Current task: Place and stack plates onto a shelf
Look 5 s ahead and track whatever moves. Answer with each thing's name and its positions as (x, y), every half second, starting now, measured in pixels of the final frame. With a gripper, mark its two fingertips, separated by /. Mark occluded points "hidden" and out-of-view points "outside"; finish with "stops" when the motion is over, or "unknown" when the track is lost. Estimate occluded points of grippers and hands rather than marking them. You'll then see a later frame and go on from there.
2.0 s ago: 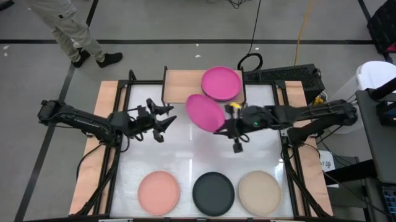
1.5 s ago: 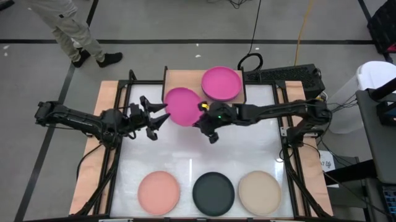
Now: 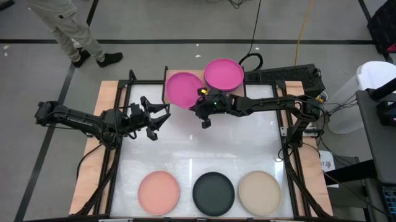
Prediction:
salmon pink plate: (158, 193) (158, 193) (158, 193) (158, 193) (158, 193) (158, 193) (158, 193) (168, 178) (178, 162) (191, 119) (190, 93)
robot's left gripper: (168, 105)/(170, 114) (168, 105)/(171, 114) (170, 108)/(172, 117) (183, 126)/(185, 136) (190, 148)/(190, 158) (175, 167)/(174, 175) (167, 167)/(166, 175) (165, 171)/(165, 173) (174, 155)/(174, 155) (181, 101)/(181, 101) (177, 77)/(177, 77)
robot's right gripper: (189, 108)/(189, 108) (188, 110)/(188, 106) (190, 120)/(189, 114) (217, 147)/(215, 142) (234, 148)/(234, 143) (241, 145)/(241, 139) stops

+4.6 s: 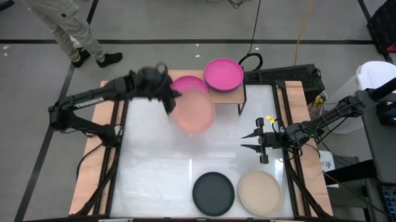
salmon pink plate: (193, 111) (189, 91) (188, 88) (189, 93) stops
beige plate: (260, 193) (260, 193) (260, 193) (260, 193) (260, 193) (260, 193) (260, 193) (260, 192) (259, 192) (257, 188) (244, 168)
robot's left gripper: (181, 94)/(181, 94) (176, 76)/(176, 76) (173, 73)/(175, 75) (174, 72)/(177, 76) (177, 103)/(178, 107) (175, 116)/(176, 120) (175, 119)/(176, 123) stops
robot's right gripper: (241, 145)/(241, 139) (241, 145)/(241, 139) (241, 145)/(240, 139) (241, 146)/(240, 140) (240, 145)/(240, 139) (239, 144)/(238, 139) (244, 158)/(243, 154) (249, 170)/(248, 165) (251, 177)/(249, 169) (255, 171)/(254, 168) (255, 158)/(255, 158)

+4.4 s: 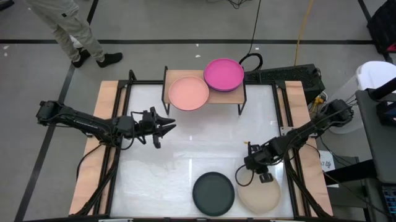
beige plate: (259, 191) (246, 171) (232, 150) (215, 123) (198, 96) (192, 90) (190, 92) stops
robot's left gripper: (176, 121)/(176, 125) (176, 121)/(176, 125) (175, 119)/(176, 123) (175, 119)/(176, 123) (175, 119)/(176, 123) (175, 119)/(176, 123) (176, 125)/(177, 129) (202, 145)/(201, 150) (211, 161)/(211, 166) (209, 164)/(208, 172) (208, 165)/(209, 175)
robot's right gripper: (255, 172)/(253, 168) (256, 161)/(256, 161) (239, 131)/(239, 131) (221, 82)/(221, 82) (206, 71)/(206, 71) (204, 70)/(205, 68) (216, 87)/(216, 82) (240, 114)/(239, 108) (244, 125)/(243, 119) stops

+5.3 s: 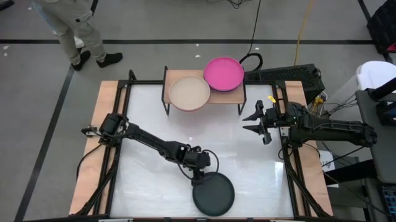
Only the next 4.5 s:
dark green plate: (213, 194) (209, 181) (204, 169) (196, 115) (189, 91) stops
robot's left gripper: (206, 166)/(206, 175) (202, 173)/(202, 175) (201, 159)/(201, 159) (182, 92)/(182, 92) (173, 75)/(173, 75) (172, 75)/(176, 78) (171, 72)/(175, 76) (164, 94)/(165, 97) (162, 114)/(163, 117) (160, 120)/(161, 123)
robot's right gripper: (243, 126)/(242, 120) (243, 126)/(242, 120) (243, 126)/(242, 120) (243, 126)/(242, 120) (243, 126)/(241, 120) (242, 126)/(241, 120) (243, 128)/(242, 123) (254, 128)/(253, 122) (256, 125)/(255, 119) (248, 127)/(248, 122)

